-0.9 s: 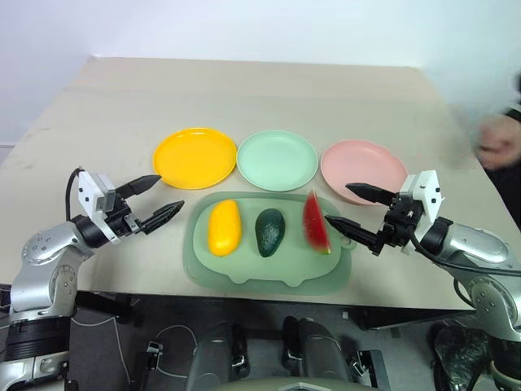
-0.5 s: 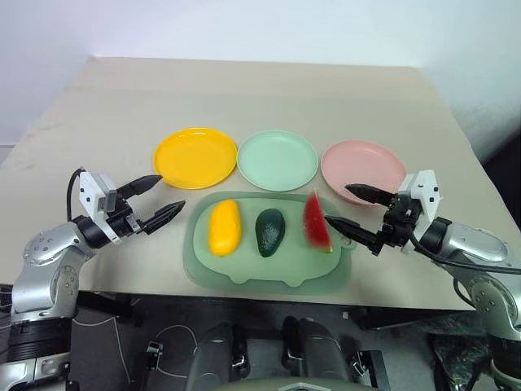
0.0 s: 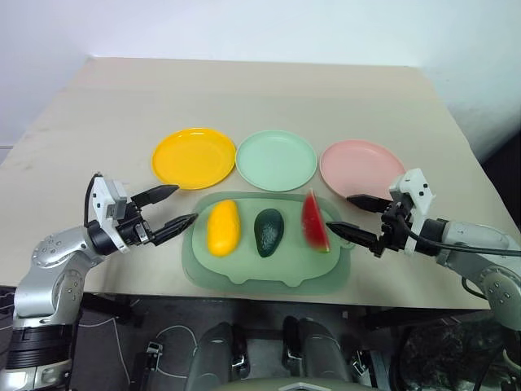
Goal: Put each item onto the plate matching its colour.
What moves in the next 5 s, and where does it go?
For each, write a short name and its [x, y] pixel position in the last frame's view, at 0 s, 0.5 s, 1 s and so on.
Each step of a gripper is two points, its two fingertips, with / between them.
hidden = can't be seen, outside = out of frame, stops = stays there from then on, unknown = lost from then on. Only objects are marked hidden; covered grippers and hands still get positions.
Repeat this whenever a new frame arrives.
red watermelon slice: [315, 222] [315, 222] [319, 224] [322, 226] [354, 178] [356, 165] stops
dark green avocado: [269, 231] [269, 231] [269, 231] [269, 231] [268, 231] [267, 231] [266, 231] [267, 231] [267, 231] [268, 230] [273, 189]
left gripper: [179, 187]/[199, 214] [200, 194]/[212, 229] [202, 195]/[214, 230] [204, 197]/[217, 231] [202, 196]/[215, 231] [203, 194]/[216, 229] [201, 193]/[215, 226] [199, 191]/[213, 224] [197, 190]/[212, 222] stops
right gripper: [346, 198]/[326, 223] [334, 204]/[313, 226] [330, 210]/[311, 229] [326, 216]/[309, 232] [359, 170]/[341, 183] [359, 153]/[342, 176] [336, 168]/[318, 189] [309, 187]/[291, 204] [283, 204]/[261, 218] [274, 214]/[255, 228] [275, 178]/[257, 189]

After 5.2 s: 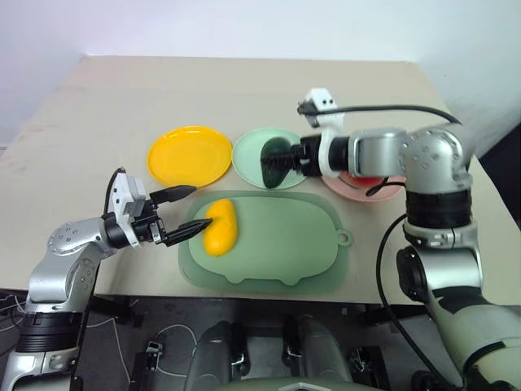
red watermelon slice: [361, 169] hidden hidden [349, 161] [354, 163] [359, 164] stops
dark green avocado: [276, 162] [275, 156] [274, 162] [276, 164] [281, 165] stops
yellow mango: [221, 226] [214, 229] [214, 229] [214, 229] [218, 228] [221, 227] [224, 227] [223, 219] [209, 185] [190, 154] [187, 154]
left gripper: [197, 187]/[213, 219] [194, 191]/[211, 222] [191, 189]/[208, 220] [188, 189]/[205, 221] [187, 198]/[207, 224] [190, 204]/[214, 225] [209, 203]/[234, 216] [213, 205]/[240, 218] [196, 173]/[226, 187] [175, 148]/[205, 159] [174, 149]/[203, 157]
right gripper: [278, 152]/[260, 161] [276, 147]/[262, 154] [281, 143]/[263, 161] [284, 156]/[261, 184] [287, 164]/[266, 196] [289, 172]/[269, 208] [288, 177]/[270, 214] [292, 177]/[274, 211] [292, 175]/[274, 209] [284, 180]/[266, 214] [283, 181]/[266, 215]

